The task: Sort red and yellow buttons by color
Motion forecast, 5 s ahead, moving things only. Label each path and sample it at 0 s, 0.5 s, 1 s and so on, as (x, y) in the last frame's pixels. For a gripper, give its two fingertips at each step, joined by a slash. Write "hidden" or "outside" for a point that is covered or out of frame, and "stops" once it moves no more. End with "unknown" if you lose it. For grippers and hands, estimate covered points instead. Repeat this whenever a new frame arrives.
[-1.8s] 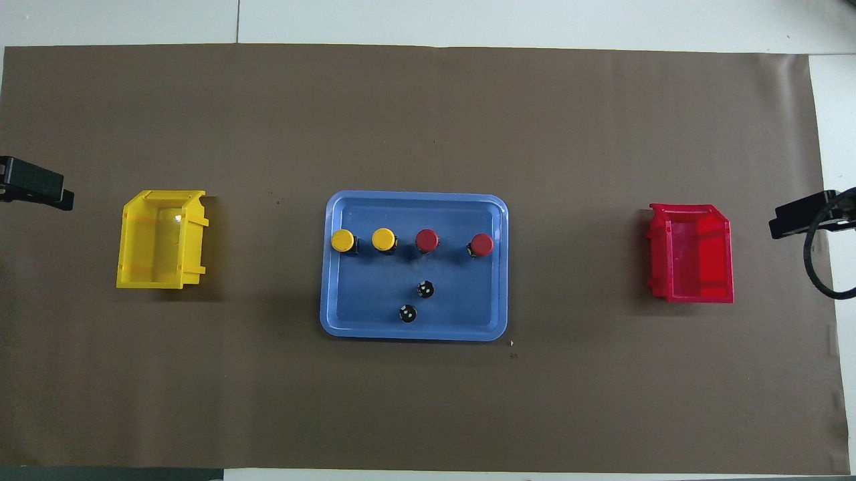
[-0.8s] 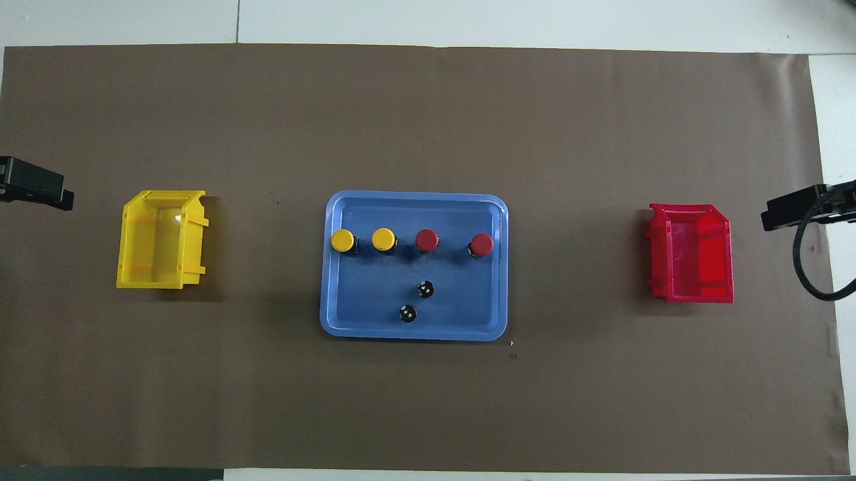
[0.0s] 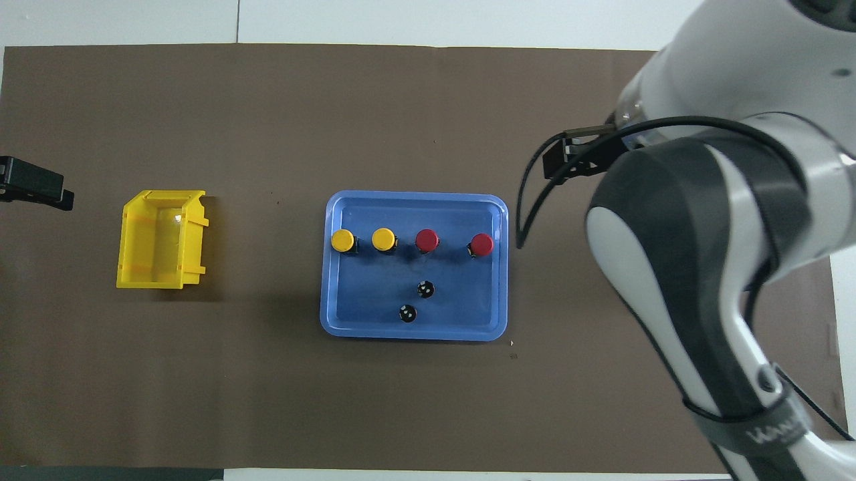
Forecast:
red button: (480, 244) (480, 244) (480, 244) hidden hidden hidden (543, 216) (661, 229) (698, 251) (693, 267) (692, 272)
robot's left gripper: (64, 200)/outside (64, 200)/outside (64, 200)/outside (64, 200)/outside (64, 200)/outside (84, 200)/(8, 201) (288, 217)/(228, 224) (341, 234)/(295, 243) (357, 236)/(314, 245) (360, 235)/(320, 244) (353, 238)/(332, 243)
robot's right gripper: (632, 169)/(562, 175) (500, 202)/(445, 205) (506, 222)/(459, 224) (505, 234)/(465, 236) (503, 239)/(469, 240) (499, 240)/(470, 242) (504, 229)/(481, 231) (707, 211)/(683, 218) (728, 242)/(706, 248) (715, 260)/(694, 266) (706, 267)/(685, 273)

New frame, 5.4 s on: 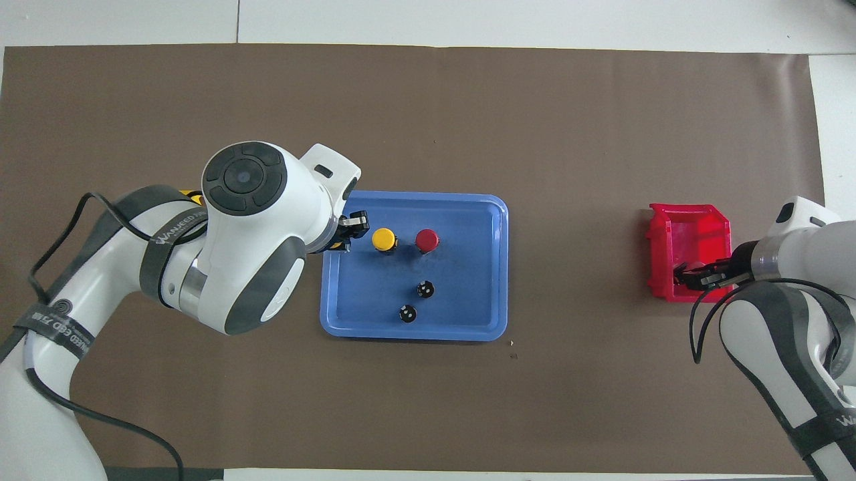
red button: (427, 240) (427, 240) (427, 240) hidden hidden hidden hidden hidden (698, 220) (703, 230) (691, 235)
yellow button: hidden (236, 229) (138, 225) (149, 247) (155, 253) (156, 253) (156, 253) (156, 253) hidden (156, 253) (156, 253)
robot's left gripper: (343, 235)/(320, 240) (210, 207)/(185, 211) (131, 215)/(106, 220) (146, 245)/(123, 249) (161, 253)/(139, 257) (159, 244)/(123, 250) (91, 229)/(21, 238) (106, 212)/(34, 218) (368, 240)/(314, 253) (401, 235)/(354, 249) (396, 236)/(371, 244)
robot's right gripper: (719, 263)/(687, 274) (697, 197)/(649, 209) (474, 216)/(419, 221) (459, 223)/(415, 226) (453, 232)/(411, 234) (452, 235)/(412, 237) (446, 236)/(419, 237) (490, 214)/(467, 216) (723, 199)/(698, 208) (732, 216)/(710, 224) (708, 224)/(687, 231)

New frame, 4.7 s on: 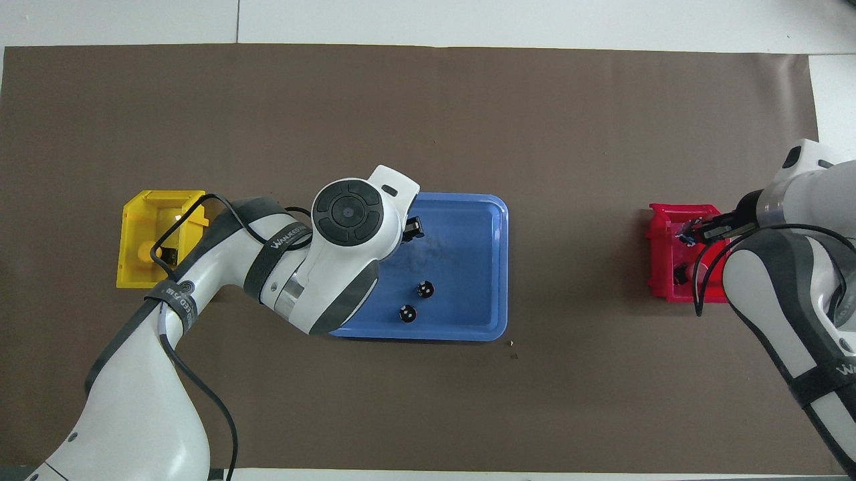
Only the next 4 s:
yellow button: hidden hidden (288, 208) (200, 204) (141, 205) (153, 215) stops
robot's left gripper: (404, 233)/(360, 246) (393, 236)/(373, 242) (301, 202)/(275, 207) (158, 184)/(131, 188) (140, 197)/(115, 202) (160, 213)/(137, 219) (167, 215)/(145, 221) (172, 213)/(142, 220) (144, 200)/(102, 203)
robot's right gripper: (719, 219)/(698, 227) (704, 225)/(684, 233) (704, 230)/(682, 240) (723, 225)/(691, 240) (758, 210)/(716, 226) (853, 224)/(778, 234) outside/(789, 226) outside/(800, 226) outside/(800, 227)

